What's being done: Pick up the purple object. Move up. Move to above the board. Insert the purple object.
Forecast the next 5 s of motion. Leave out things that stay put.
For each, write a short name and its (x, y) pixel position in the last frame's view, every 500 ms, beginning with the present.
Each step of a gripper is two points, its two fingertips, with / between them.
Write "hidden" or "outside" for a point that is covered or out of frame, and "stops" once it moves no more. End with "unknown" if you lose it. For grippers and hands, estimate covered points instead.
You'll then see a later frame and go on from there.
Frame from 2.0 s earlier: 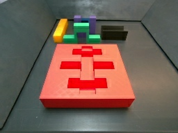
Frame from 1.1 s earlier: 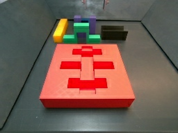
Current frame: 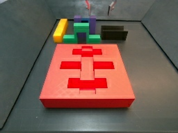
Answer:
purple U-shaped block: (85, 27) (85, 27) (85, 27) (86, 27) (87, 27) (87, 27) (88, 27) (88, 18) hidden hidden hidden
gripper: (108, 15)/(90, 15) (105, 17)/(88, 17) (104, 19)/(87, 18) (103, 24)/(86, 23) (99, 23)/(91, 22) (99, 24)/(91, 23) (100, 23)/(92, 23) (100, 14)/(92, 14) outside outside outside

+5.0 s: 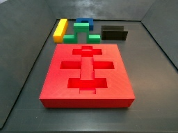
purple U-shaped block: hidden (70, 0) (80, 17) (83, 42) (85, 67) (89, 68) (90, 70) (88, 73) (86, 77) (85, 78) (86, 79)
gripper: outside outside (107, 1)/(87, 1) (114, 42)/(96, 43) (109, 61)/(92, 62) (112, 61)/(96, 62) (110, 63)/(94, 64) (108, 67)/(92, 67) (107, 74)/(91, 74) (107, 76)/(92, 76) (107, 77)/(92, 76)

